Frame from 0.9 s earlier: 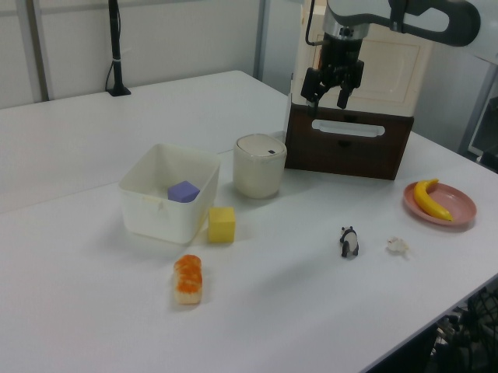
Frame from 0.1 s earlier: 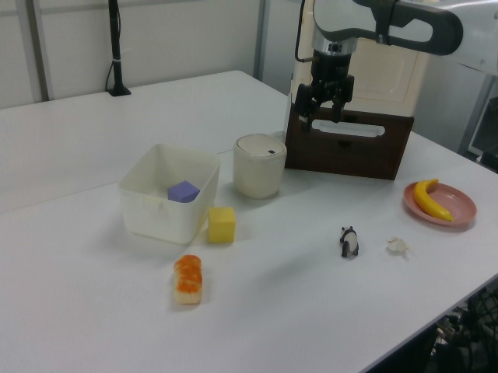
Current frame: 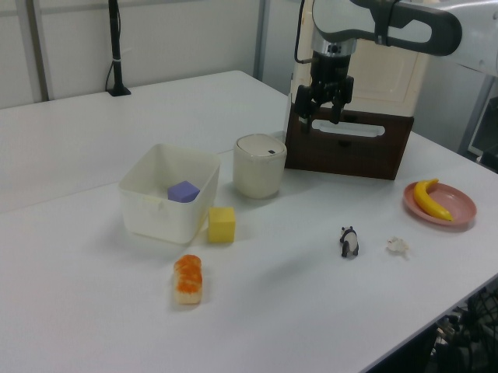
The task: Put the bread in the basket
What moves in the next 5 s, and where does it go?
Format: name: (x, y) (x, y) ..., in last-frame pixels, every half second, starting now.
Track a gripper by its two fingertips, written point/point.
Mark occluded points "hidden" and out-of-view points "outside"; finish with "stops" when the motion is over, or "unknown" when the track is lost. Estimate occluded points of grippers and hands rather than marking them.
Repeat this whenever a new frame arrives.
bread: (188, 279) (188, 279) (188, 279) (188, 279) (188, 279) (190, 279) (195, 275) (204, 254) (244, 217) (242, 222) (230, 240)
gripper: (334, 123)/(306, 132) (308, 148)/(282, 159) (248, 204)/(215, 218) (206, 255)/(166, 268) (210, 268)/(171, 281) (213, 264)/(176, 279) (201, 276)/(190, 282) (209, 256)/(203, 258) (247, 217)/(243, 220) (253, 215)/(249, 217) (230, 239)/(226, 243)

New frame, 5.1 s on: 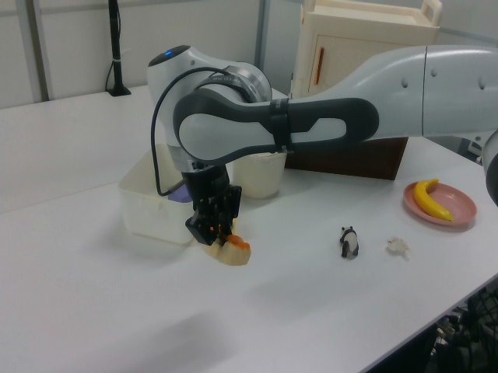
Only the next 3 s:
bread: (226, 247) (224, 247) (210, 223) (192, 188) (170, 194) (167, 203) (167, 204)
purple cube: (184, 196) (184, 196) (184, 196) (184, 196) (184, 196) (192, 193) (195, 191)
gripper: (229, 243)/(225, 247) (228, 245)/(224, 248) (213, 219)/(209, 222) (195, 184)/(191, 186) (190, 152)/(177, 155) (250, 142)/(219, 152) (328, 129)/(297, 139)

